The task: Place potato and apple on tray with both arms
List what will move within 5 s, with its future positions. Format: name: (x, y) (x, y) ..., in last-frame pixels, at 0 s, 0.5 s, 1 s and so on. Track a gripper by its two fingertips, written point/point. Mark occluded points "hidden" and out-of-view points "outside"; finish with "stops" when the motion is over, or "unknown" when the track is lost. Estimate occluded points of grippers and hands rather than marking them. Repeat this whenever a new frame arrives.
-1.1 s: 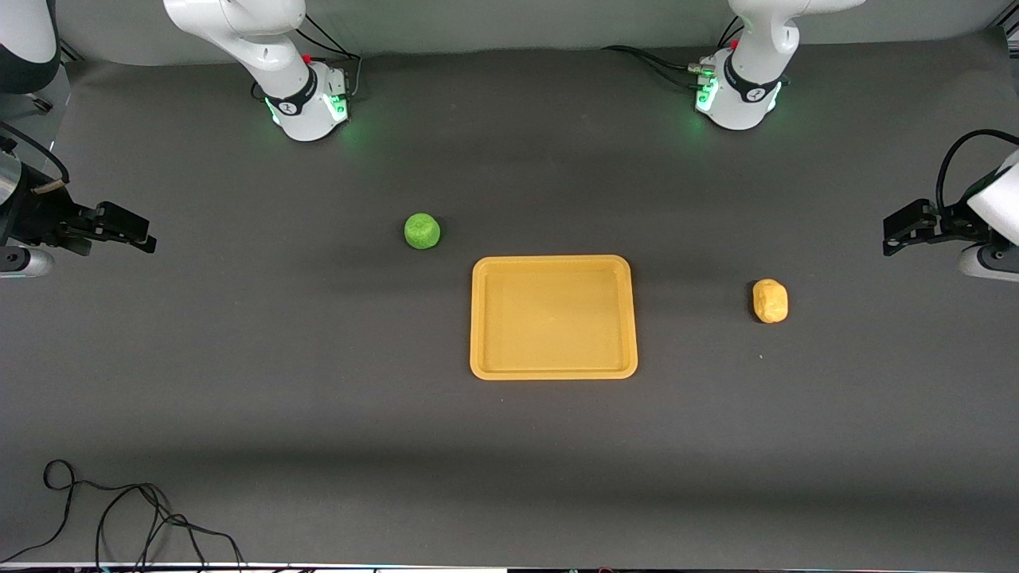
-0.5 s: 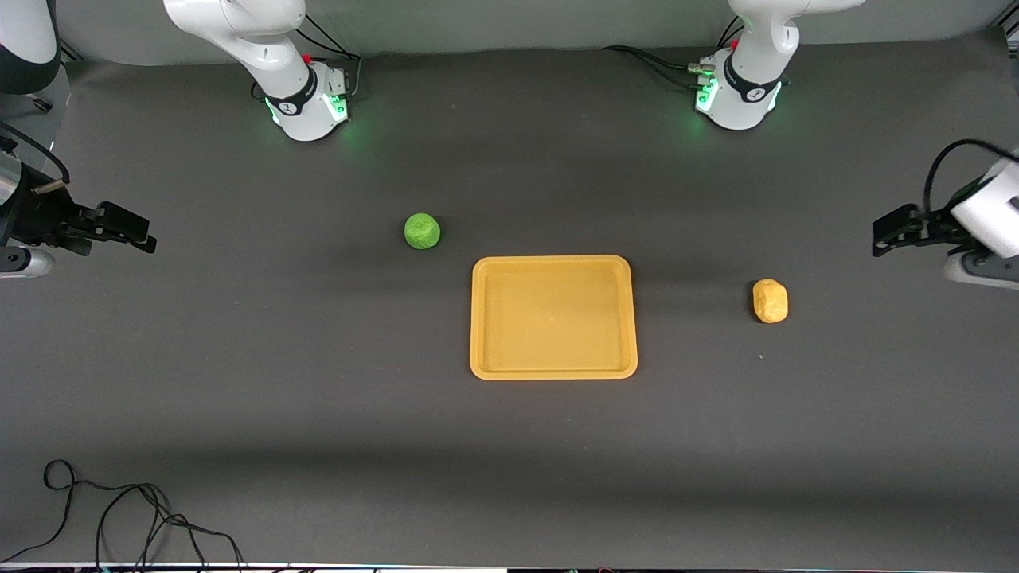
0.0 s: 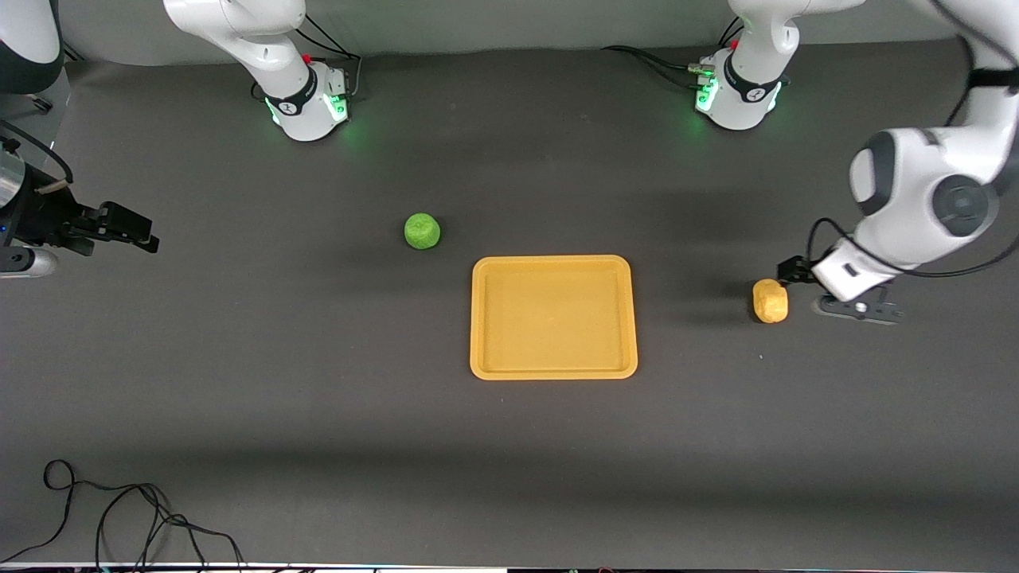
yellow potato: (771, 301) (767, 302) (727, 322) (631, 312) (612, 313) (603, 314) stops
green apple: (422, 231) (422, 231) (422, 231) (422, 231) (422, 231) (422, 231) (422, 231) (421, 235) (407, 237) (397, 234) (464, 253)
robot's left gripper: (783, 281)/(831, 288) (754, 284)/(785, 290) (746, 309)/(772, 313) (610, 296)/(635, 297) (584, 300)/(622, 301) (617, 298)/(664, 296) (784, 279)/(843, 281) (858, 247)/(924, 252) (855, 242)/(923, 247) stops
robot's right gripper: (95, 250)/(155, 247) (200, 223)/(258, 221) (329, 149)/(381, 150) (355, 136)/(404, 138) (372, 165)/(415, 166) (396, 198)/(435, 200) (399, 224)/(435, 228) (407, 233)/(434, 235) (395, 235)/(426, 240) (366, 220)/(406, 226) (448, 256)/(490, 262)

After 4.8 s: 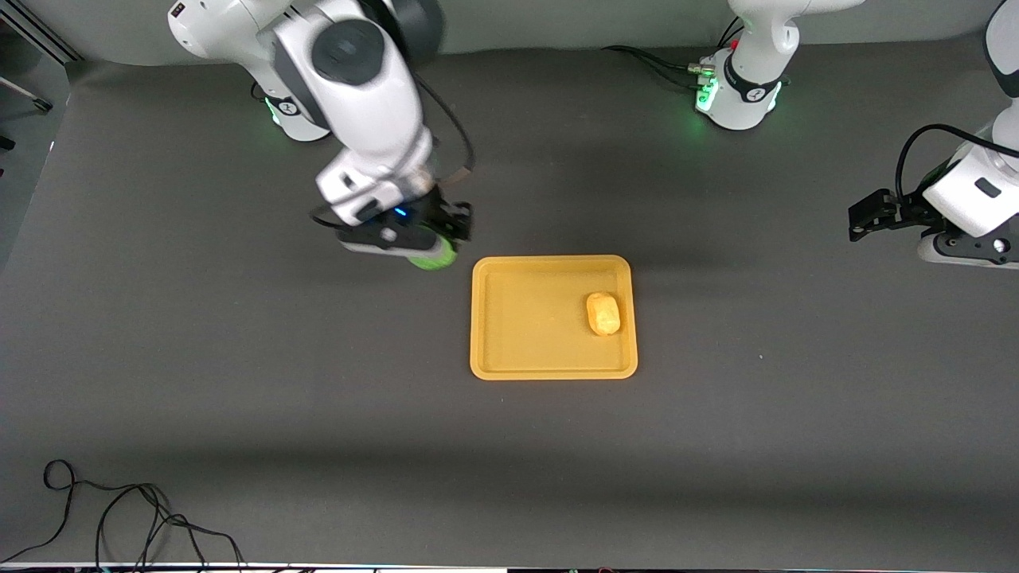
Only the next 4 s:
green apple: (431, 248) (536, 263) hidden hidden hidden (543, 323) stops
robot's right gripper: (413, 243)/(455, 247) (522, 257)/(562, 263) (535, 303)/(569, 308) (528, 319)/(559, 324) (518, 315)/(561, 323) (464, 239)/(519, 250) (269, 252)/(332, 257) (116, 249)/(178, 249) (89, 253)/(148, 253)

